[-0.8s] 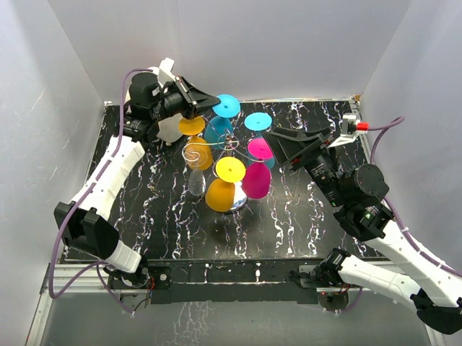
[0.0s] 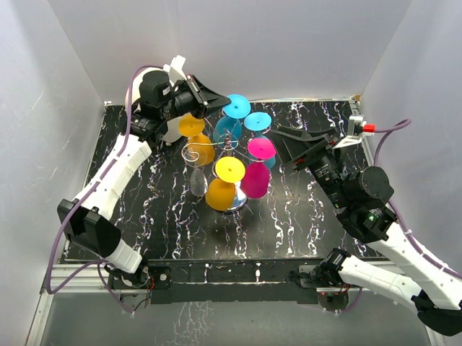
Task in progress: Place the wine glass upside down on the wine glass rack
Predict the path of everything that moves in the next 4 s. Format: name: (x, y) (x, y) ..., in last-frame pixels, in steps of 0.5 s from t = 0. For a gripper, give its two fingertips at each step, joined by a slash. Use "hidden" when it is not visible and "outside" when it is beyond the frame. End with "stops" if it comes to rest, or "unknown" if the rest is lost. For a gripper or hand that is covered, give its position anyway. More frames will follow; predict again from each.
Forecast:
blue plastic wine glass: (230, 123) (227, 115) (221, 117) (227, 123) stops
robot's left gripper: (229, 101)/(229, 100) (230, 95)/(231, 94) (223, 98)/(224, 97) (218, 101)/(221, 99) (208, 105)/(217, 101) (190, 92)/(205, 87) (151, 115)/(179, 111) (120, 147)/(151, 145) (95, 155)/(127, 149)
robot's right gripper: (270, 130)/(280, 126) (273, 130)/(282, 126) (270, 131)/(280, 128) (269, 131)/(279, 128) (270, 131)/(280, 128) (273, 131)/(284, 131) (288, 142)/(301, 148) (339, 152)/(354, 163) (372, 154)/(389, 169)

